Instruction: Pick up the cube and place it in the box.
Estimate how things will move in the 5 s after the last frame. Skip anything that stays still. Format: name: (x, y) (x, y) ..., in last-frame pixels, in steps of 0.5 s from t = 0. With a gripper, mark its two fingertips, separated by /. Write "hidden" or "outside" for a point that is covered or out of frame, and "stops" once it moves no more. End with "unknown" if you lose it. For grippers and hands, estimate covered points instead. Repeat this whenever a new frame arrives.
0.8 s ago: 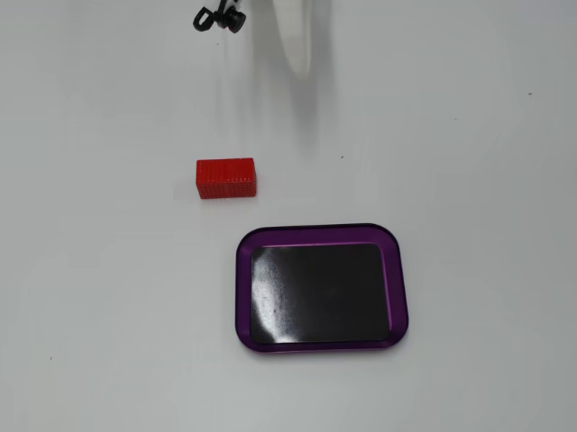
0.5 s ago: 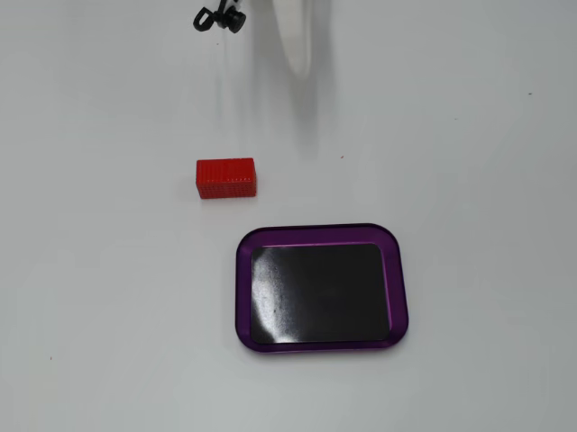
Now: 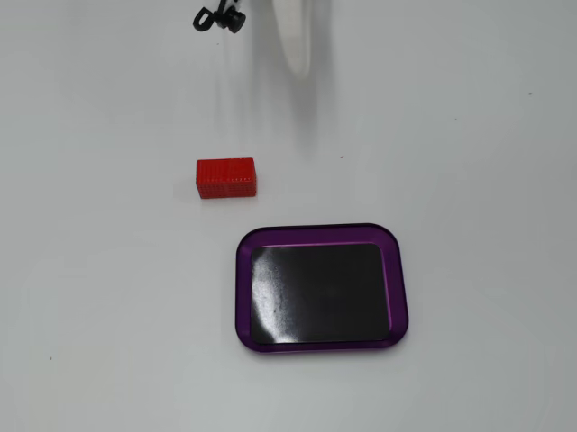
red block: (226, 178) (226, 178) (226, 178) (226, 178) (225, 176) (195, 117) (312, 96) (346, 152) (351, 223) (355, 280) (355, 280)
white robot gripper: (299, 75)/(304, 77) (275, 121)/(281, 107) (251, 168)/(257, 138) (232, 206)/(238, 160) (228, 207)/(231, 166) (199, 140)/(206, 123) (325, 111)/(323, 101) (359, 157)/(354, 148) (360, 218)/(355, 210) (358, 266)/(353, 258) (337, 141)/(340, 138)

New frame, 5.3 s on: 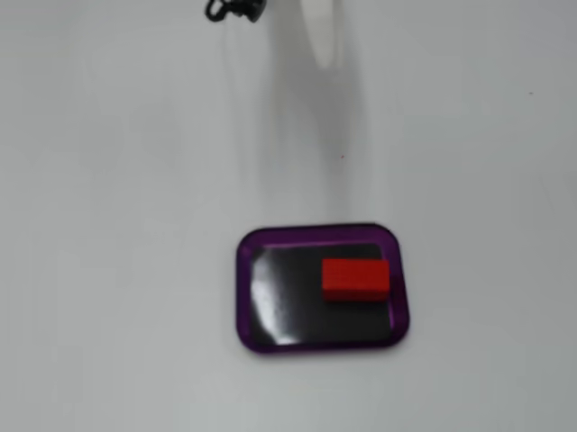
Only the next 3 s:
white robot gripper: (325, 66)/(332, 67) (312, 63)/(327, 75) (285, 77)/(290, 80) stops

